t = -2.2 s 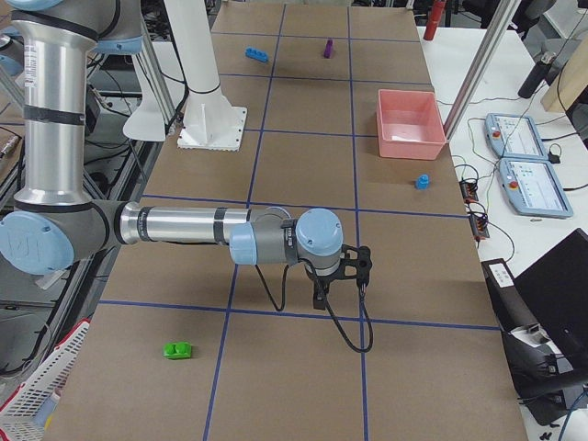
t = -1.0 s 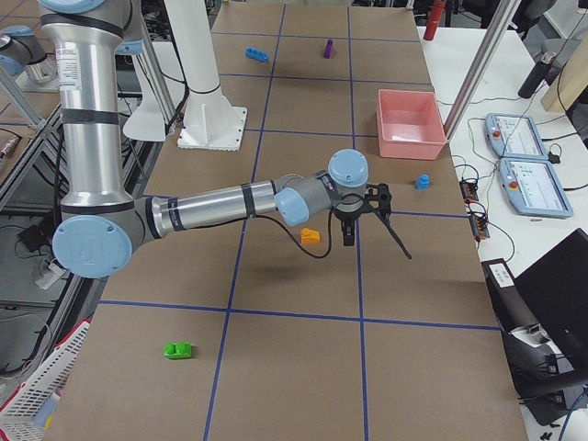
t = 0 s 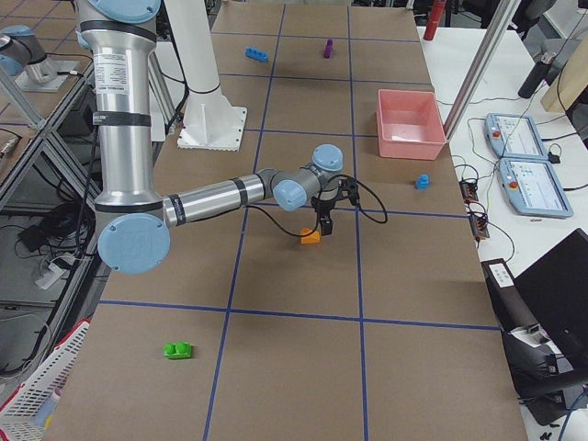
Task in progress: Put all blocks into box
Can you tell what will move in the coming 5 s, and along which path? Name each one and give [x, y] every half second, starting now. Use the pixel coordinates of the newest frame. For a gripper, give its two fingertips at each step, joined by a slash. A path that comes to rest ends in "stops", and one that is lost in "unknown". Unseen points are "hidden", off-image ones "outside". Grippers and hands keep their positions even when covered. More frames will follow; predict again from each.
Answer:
orange block: [311, 236] [311, 236] [311, 236] [312, 232] [316, 224] [329, 209] [344, 184] [359, 155] [372, 133] [385, 112] [391, 101]
robot's left gripper: outside outside outside outside outside/[333, 0] [335, 6]/[330, 12] [335, 15]/[326, 21] [334, 16]/[328, 23] [336, 26]/[324, 32] [333, 36]/[320, 40] [335, 40]/[321, 43]
robot's right gripper: [316, 214]/[322, 235] [306, 219]/[312, 240] [304, 227]/[309, 244] [305, 232]/[308, 243] [313, 221]/[315, 230] [328, 204]/[329, 213] [346, 177]/[347, 186] [357, 149]/[357, 158] [368, 124]/[366, 132] [382, 106]/[380, 114] [391, 91]/[389, 98]

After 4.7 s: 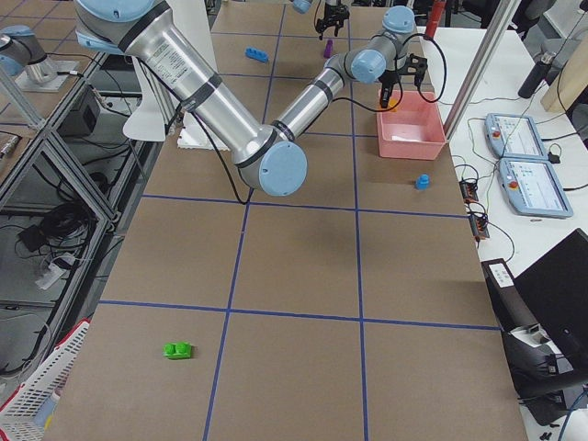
orange block: [390, 105] [392, 98] [395, 92] [397, 87] [396, 86] [395, 84] [396, 85] [397, 98] [398, 111] [398, 122] [395, 127]
purple block: [328, 48] [328, 48] [328, 48] [328, 48] hidden hidden hidden hidden hidden [362, 40] [384, 52]
robot's left gripper: [333, 38]/[320, 41] [335, 41]/[321, 43] [337, 43]/[322, 45] [336, 45]/[322, 48] [335, 46]/[322, 48] [332, 48]/[324, 50] [331, 47]/[326, 48] [332, 45]/[328, 46] [343, 44]/[338, 45] [354, 37]/[350, 39] [372, 37]/[369, 39]
robot's right gripper: [386, 100]/[384, 108] [392, 87]/[390, 94] [393, 83]/[391, 90] [392, 81]/[390, 89] [391, 80]/[389, 87] [392, 79]/[389, 87] [393, 75]/[391, 83] [403, 87]/[402, 94] [398, 112]/[397, 118] [399, 112]/[398, 120] [415, 96]/[414, 113]

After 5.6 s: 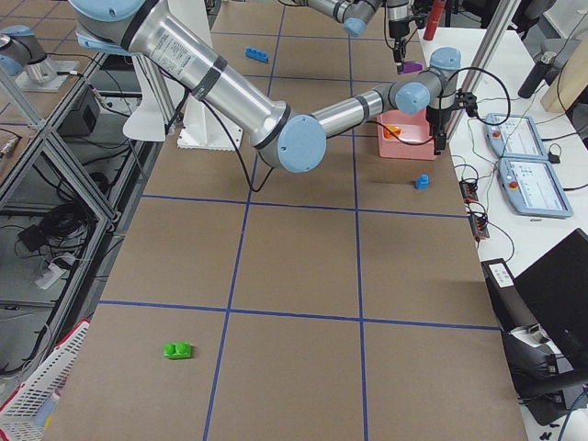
purple block: [413, 67] hidden hidden hidden hidden hidden hidden hidden hidden [413, 118] [413, 118]
small blue block: [422, 182] [422, 182] [422, 182] [422, 182] [424, 179] [427, 177] [428, 170] [423, 148] [418, 126] [415, 119] [414, 130]
robot's left gripper: [400, 69]/[399, 71] [402, 96]/[401, 100] [399, 105]/[397, 109] [398, 103]/[395, 113] [399, 101]/[395, 112] [400, 97]/[396, 107] [394, 75]/[391, 83] [369, 48]/[365, 54] [339, 36]/[333, 41] [319, 30]/[312, 37] [298, 28]/[290, 36]
robot's right gripper: [431, 134]/[436, 152] [424, 162]/[430, 180] [418, 171]/[425, 188] [416, 171]/[423, 188] [419, 174]/[427, 189] [423, 180]/[426, 186] [436, 159]/[438, 165] [440, 114]/[443, 121] [418, 107]/[420, 113] [411, 102]/[414, 115] [414, 87]/[417, 104]

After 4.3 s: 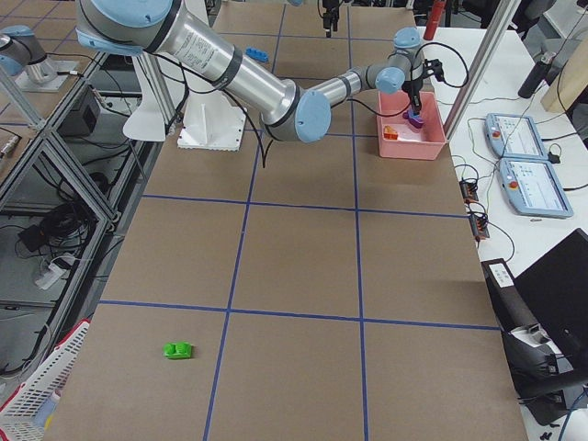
small blue block: [415, 115] [414, 125] [413, 135] [413, 140] stops
long blue block: [257, 55] [257, 55] [257, 55] [257, 55] [257, 55] [257, 55] [257, 55] [256, 53] [263, 49] [287, 46] [312, 42]
robot's left gripper: [328, 31]/[321, 37] [308, 30]/[301, 37] [286, 31]/[278, 39] [273, 39]/[265, 47] [268, 48]/[259, 55] [265, 50]/[255, 57] [262, 52]/[252, 58] [258, 55]/[254, 58] [259, 50]/[256, 53] [278, 43]/[275, 44] [313, 45]/[312, 45]
robot's right gripper: [412, 109]/[414, 116] [413, 94]/[416, 110] [410, 83]/[411, 100] [395, 106]/[399, 124] [386, 131]/[393, 149] [385, 137]/[392, 155] [385, 137]/[393, 155] [385, 138]/[393, 156] [382, 147]/[389, 166] [372, 174]/[380, 194] [349, 207]/[357, 227]

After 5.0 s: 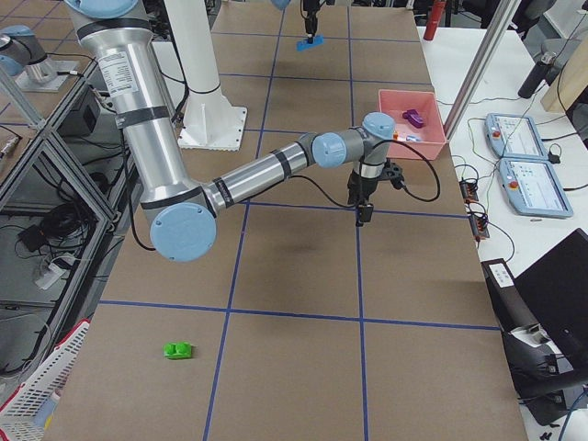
long blue block: [310, 42] [335, 42] [359, 42] [374, 45] [388, 47] [393, 51] [392, 53] [392, 54] [391, 54] [391, 54] [393, 61]
robot's left gripper: [310, 45]/[309, 46] [340, 45]/[339, 45] [360, 44]/[360, 44] [371, 42]/[372, 42] [393, 47]/[395, 46] [394, 53]/[395, 53] stops
robot's right gripper: [352, 204]/[359, 224] [324, 242]/[331, 265] [281, 280]/[285, 308] [241, 301]/[241, 332] [208, 320]/[206, 352] [190, 325]/[187, 358] [189, 323]/[185, 355] [191, 329]/[187, 361] [190, 332]/[185, 363] [185, 340]/[183, 356] [178, 340]/[177, 352]

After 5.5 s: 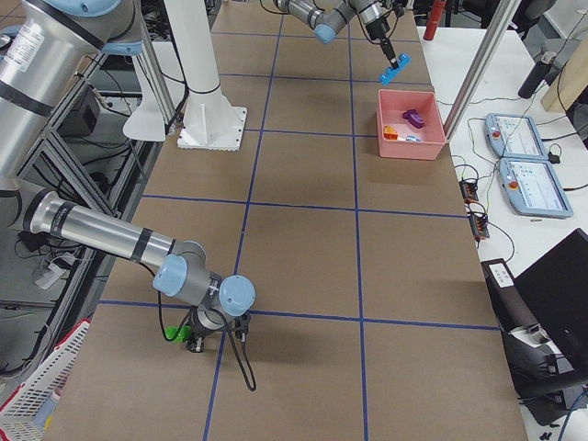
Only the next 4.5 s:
long blue block: [394, 69] [406, 91] [409, 115] [410, 128] stops
green block: [179, 333] [216, 310] [271, 277] [320, 224] [362, 153] [386, 120] [398, 113] [403, 110] [396, 115] [389, 119]
robot's left gripper: [396, 72]/[396, 73] [406, 91]/[408, 94] [412, 90]/[415, 94] [406, 80]/[414, 88] [399, 55]/[407, 63] [392, 39]/[397, 50] [382, 33]/[384, 45] [362, 24]/[361, 36] [345, 18]/[342, 30] [335, 14]/[331, 26]
robot's right gripper: [190, 326]/[189, 339] [228, 305]/[227, 317] [282, 274]/[283, 286] [343, 209]/[346, 219] [374, 140]/[377, 148] [401, 106]/[404, 113] [412, 102]/[414, 108] [409, 101]/[411, 108] [409, 91]/[414, 106] [421, 92]/[428, 110]

